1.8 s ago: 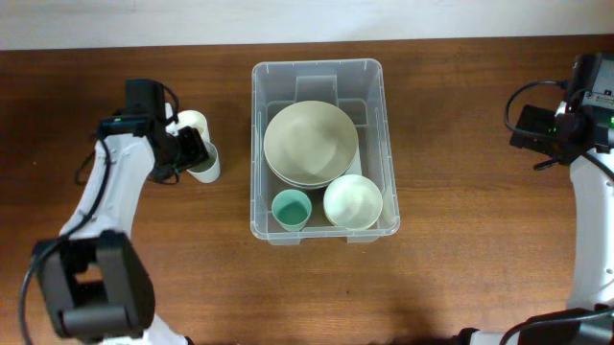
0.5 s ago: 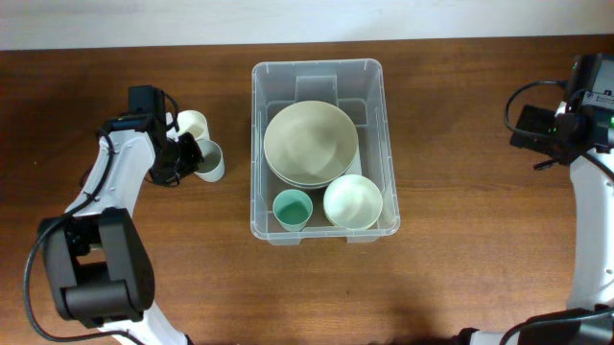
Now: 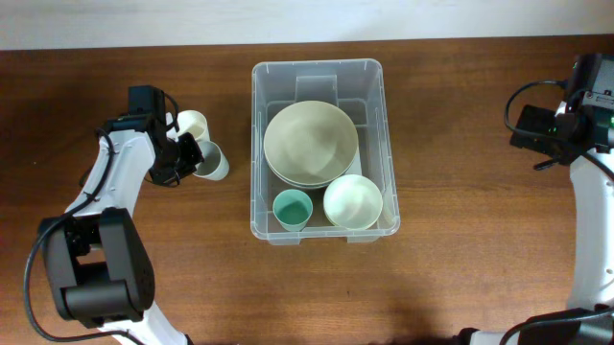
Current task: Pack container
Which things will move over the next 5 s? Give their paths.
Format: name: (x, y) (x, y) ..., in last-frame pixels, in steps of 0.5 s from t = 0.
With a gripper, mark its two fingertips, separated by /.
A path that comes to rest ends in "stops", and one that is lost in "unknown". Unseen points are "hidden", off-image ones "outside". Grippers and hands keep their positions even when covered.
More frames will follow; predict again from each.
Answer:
gray cup: (211, 161) (214, 163) (208, 146) (262, 147) (288, 170) (286, 183) (288, 196) (292, 205) stops
robot's left gripper: (194, 169)/(194, 169) (198, 171)/(198, 171) (191, 152)/(191, 152) (245, 149)/(245, 149) (265, 169)/(265, 169) (264, 186)/(264, 186) (266, 193)/(266, 193) (258, 186)/(278, 187) (186, 141)/(206, 137) (132, 140)/(153, 126) (133, 138)/(153, 123)

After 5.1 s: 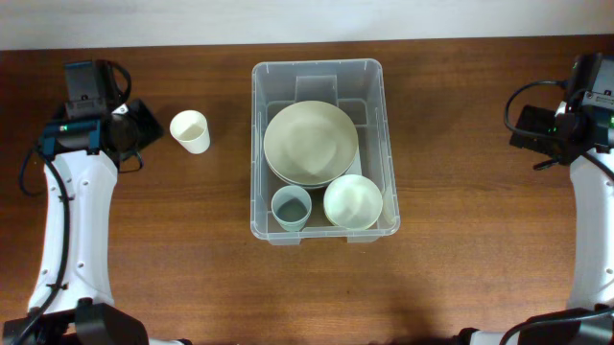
robot's left gripper: (133, 137)/(153, 123) (132, 138)/(154, 122) (132, 138)/(155, 122) (135, 140)/(157, 124) (125, 144)/(144, 126) (153, 143)/(170, 126) (181, 128)/(200, 116) (176, 142)/(193, 130) (169, 132)/(187, 121) (172, 141)/(190, 129) (173, 148)/(190, 137)

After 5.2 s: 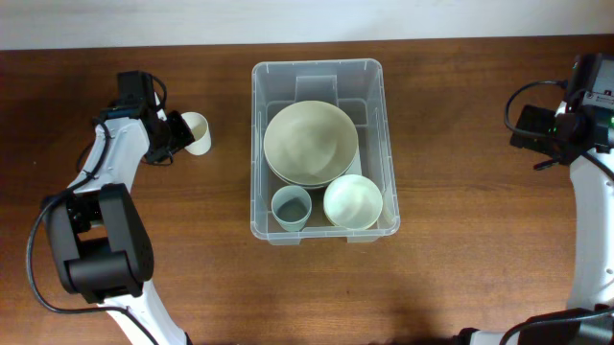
cream cup: (195, 133) (201, 122) (207, 112) (251, 130) (288, 175) (288, 189) (290, 196) (292, 204) stops
robot's left gripper: (174, 148)/(190, 137) (181, 143)/(183, 141) (176, 127)/(177, 127) (243, 140)/(243, 140) (269, 174)/(270, 174) (270, 186)/(270, 186) (264, 193)/(274, 194) (239, 151)/(265, 151) (128, 99)/(166, 83) (98, 109)/(150, 83) (98, 109)/(150, 83)

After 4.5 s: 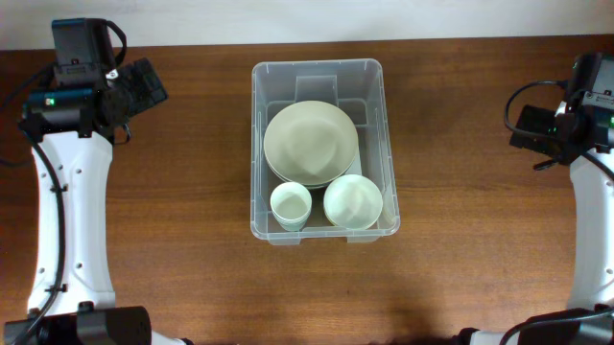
robot's right gripper: (529, 132)/(584, 149) (529, 132)/(584, 149) (529, 132)/(584, 149) (529, 132)/(584, 149) (519, 109)/(585, 123) (510, 180)/(581, 185) (455, 190)/(511, 193) (447, 199)/(500, 203) (442, 205)/(494, 210) stops

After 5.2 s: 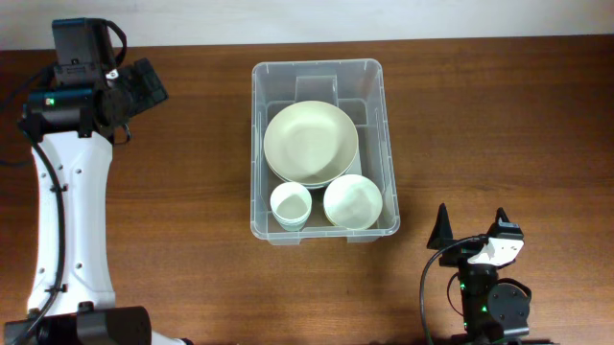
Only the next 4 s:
robot's left gripper: (98, 109)/(149, 83) (84, 105)/(138, 77) (77, 207)/(136, 178) (119, 219)/(167, 199) (134, 227)/(180, 208) (136, 228)/(186, 213) (137, 230)/(189, 218) stops

